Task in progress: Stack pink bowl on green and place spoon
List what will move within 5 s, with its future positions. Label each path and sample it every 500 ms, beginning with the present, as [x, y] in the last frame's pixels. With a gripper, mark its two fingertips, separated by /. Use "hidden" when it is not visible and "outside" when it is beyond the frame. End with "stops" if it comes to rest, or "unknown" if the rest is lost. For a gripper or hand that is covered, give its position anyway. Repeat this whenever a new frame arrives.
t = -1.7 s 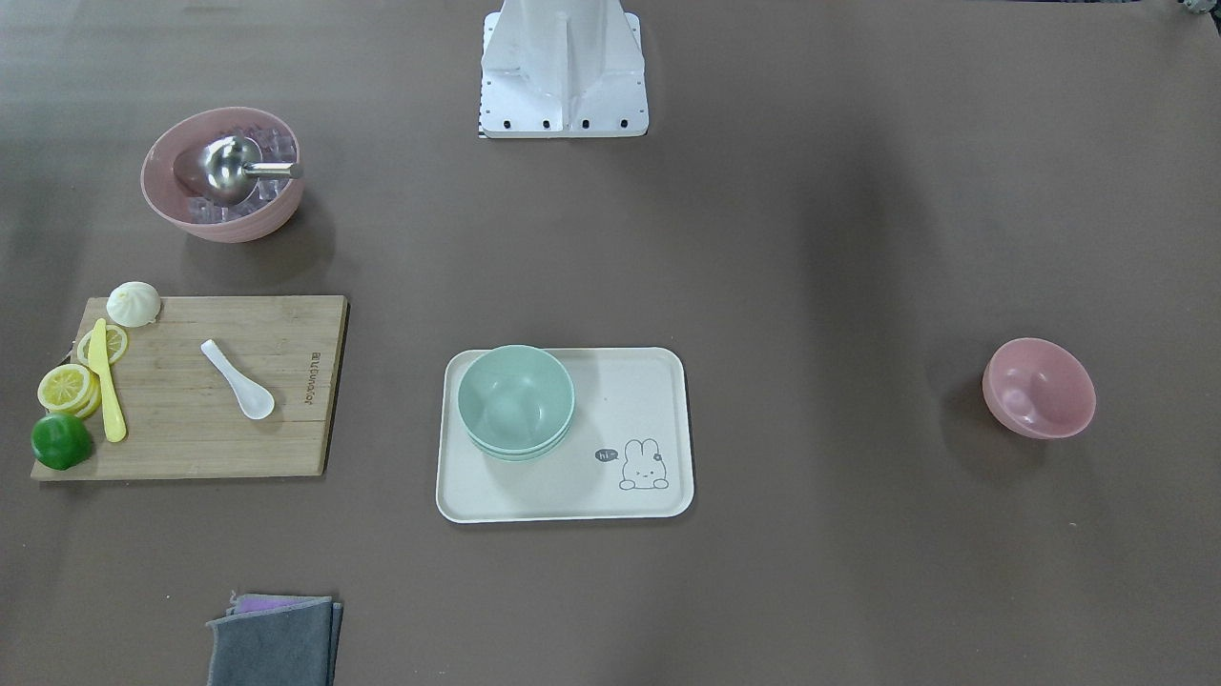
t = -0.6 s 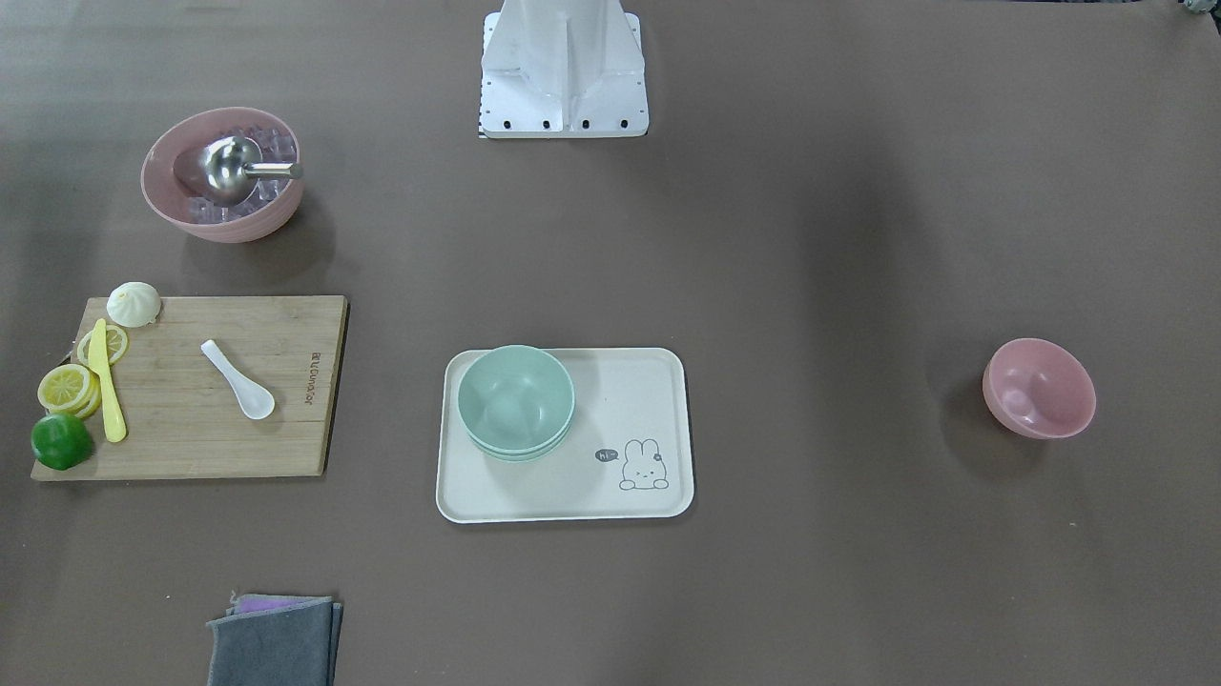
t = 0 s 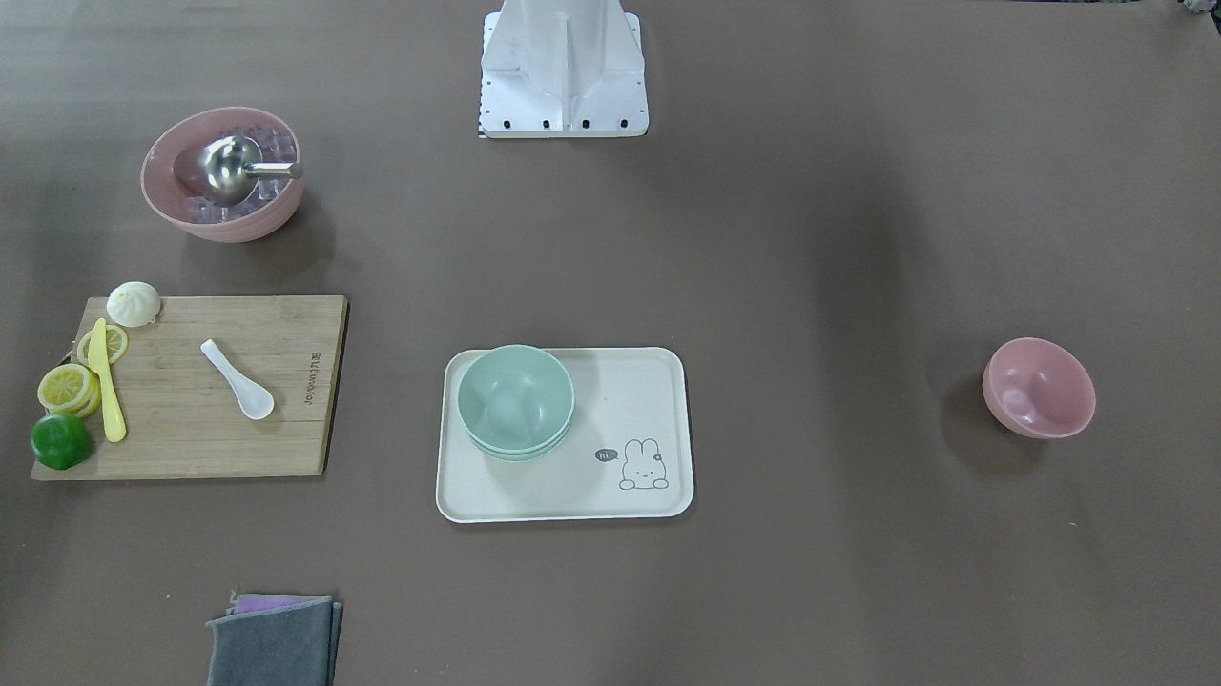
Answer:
small pink bowl: [1040, 389] [1040, 389] [1040, 389] [1040, 389] [1040, 389] [1039, 388] [1037, 386] [1011, 388] [921, 398] [746, 381] [577, 361]
robot's left gripper: outside outside outside/[1161, 345] [1169, 386]/[1102, 381] [1144, 392]/[1081, 385] [1115, 393]/[1069, 386] [1086, 390]/[1084, 390] [1065, 391]/[1063, 391] [972, 394]/[970, 394] [777, 352]/[774, 353] [626, 341]/[623, 342]
robot's right gripper: outside outside [44, 355]/outside [64, 357]/outside stops

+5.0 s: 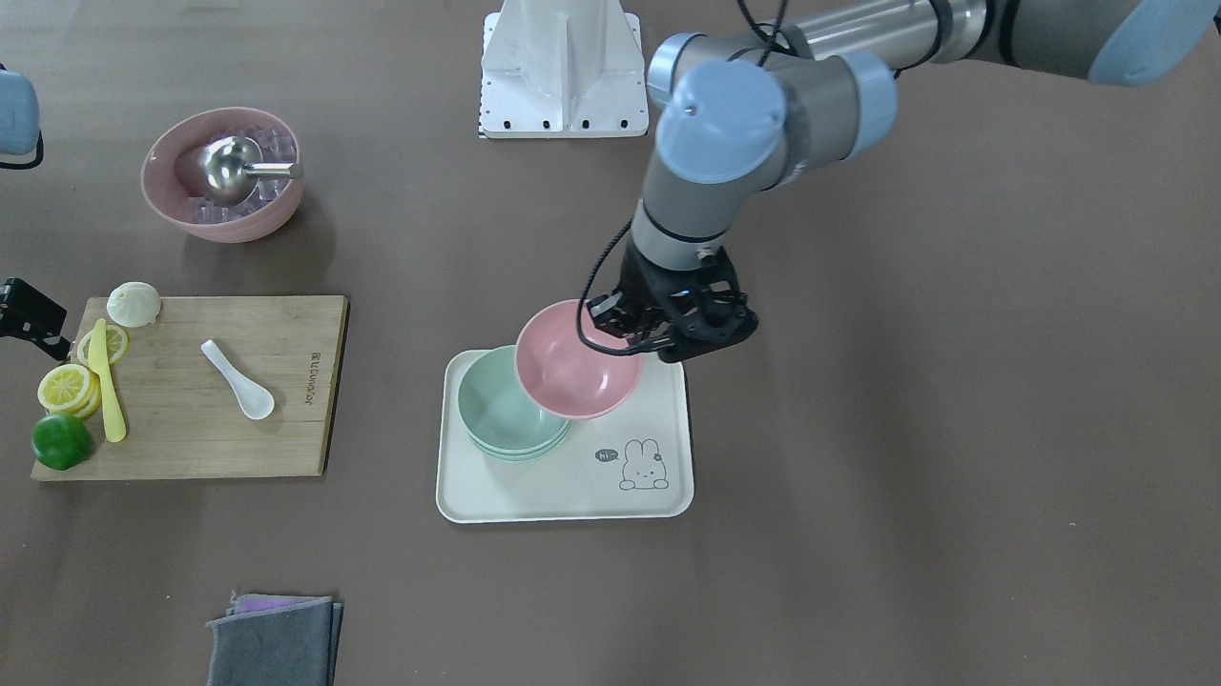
small pink bowl: [578, 360] [557, 373] [537, 387] [516, 400] stops
robot's left gripper: [634, 339]/[631, 340] [581, 361]/[578, 362] [575, 367]/[573, 368] [575, 377]/[572, 378] [572, 373]/[569, 374] [570, 373]/[567, 373] [590, 372]/[552, 380] [727, 369]/[656, 375] [1020, 368]/[950, 356] outside/[1170, 297] outside/[1201, 280]
robot's right gripper: [65, 356]/outside [65, 356]/outside [65, 356]/outside [65, 356]/outside [65, 356]/outside [65, 356]/outside [66, 357]/outside [87, 363]/outside [159, 368]/[71, 397] [211, 347]/[135, 388] [248, 337]/[184, 377]

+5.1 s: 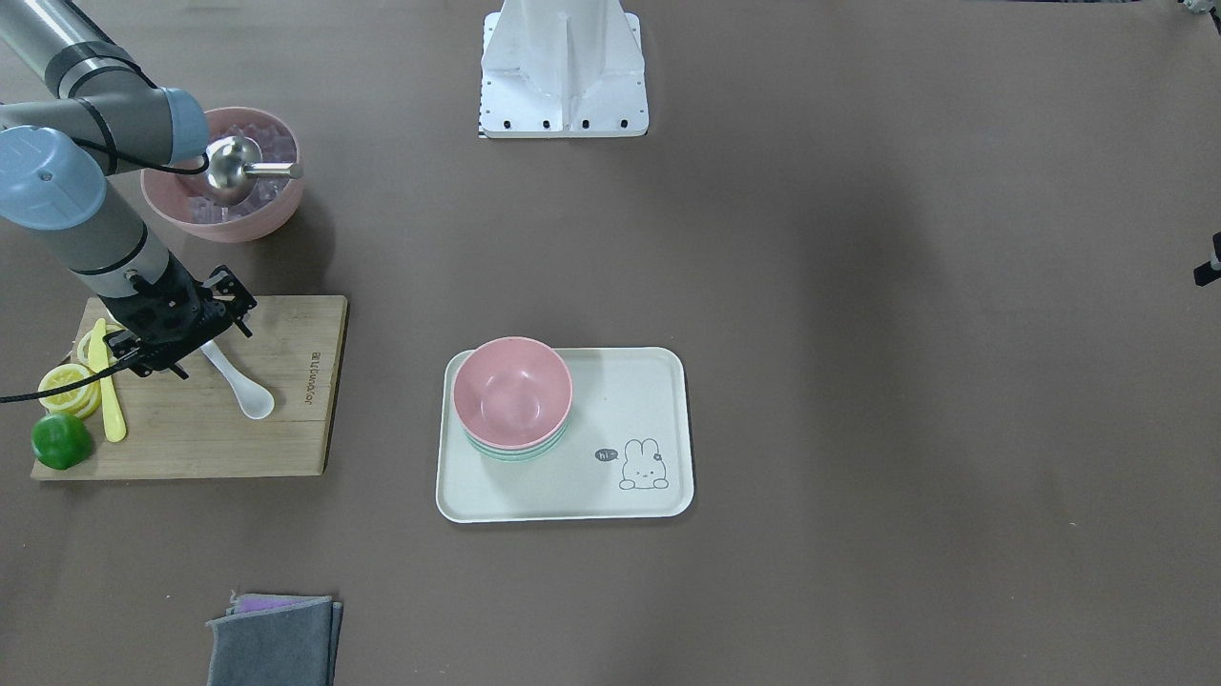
white soup spoon: [240, 383] [240, 383] [241, 383] [242, 385] [288, 386] [354, 387] [420, 388] [456, 388] [476, 388] [496, 387] [505, 385]
robot's right gripper: [248, 338]/[188, 377] [245, 351]/[204, 378] [239, 359]/[216, 374] [236, 362]/[219, 373] [241, 370]/[228, 378] [275, 380]/[260, 388] [398, 348]/[381, 351] [517, 354]/[501, 355] stops

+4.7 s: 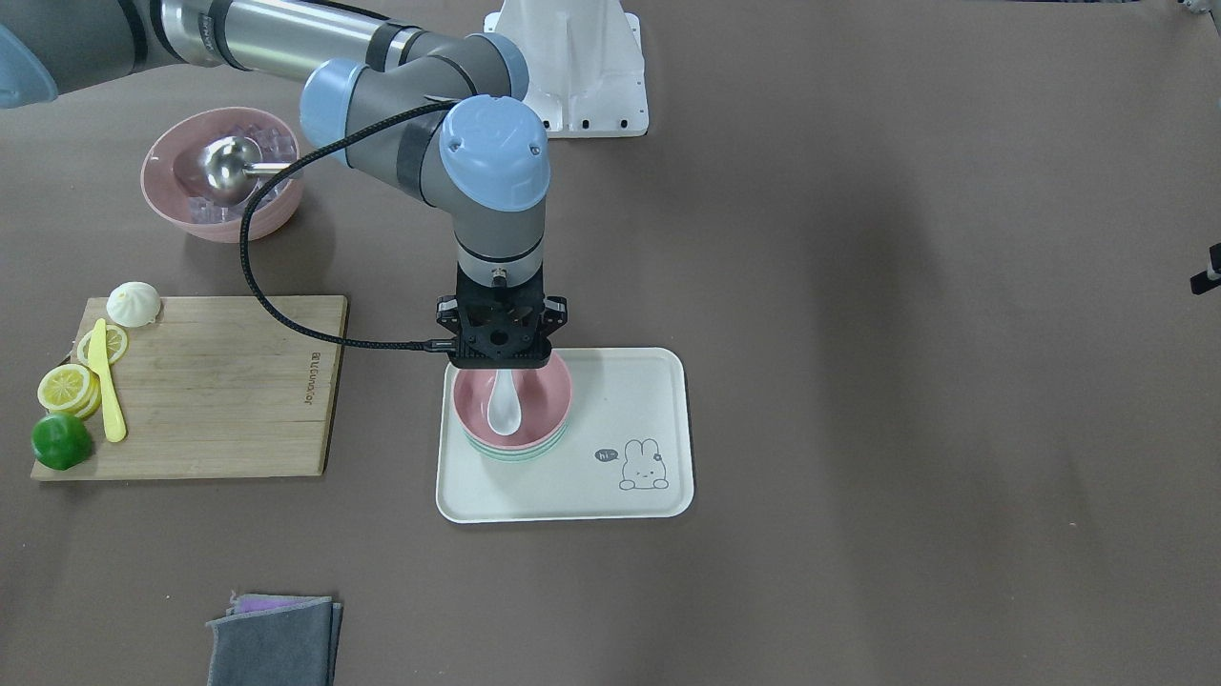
robot's left gripper: outside/[1198, 288] outside/[1199, 288] outside/[1199, 289] outside/[1198, 290] outside/[1207, 289] outside outside outside stops
robot's right gripper: [513, 356]/[498, 356] [511, 359]/[496, 360] [510, 363]/[494, 364] [521, 362]/[483, 366] [484, 390]/[403, 395] [271, 446]/[172, 450] outside outside outside outside outside

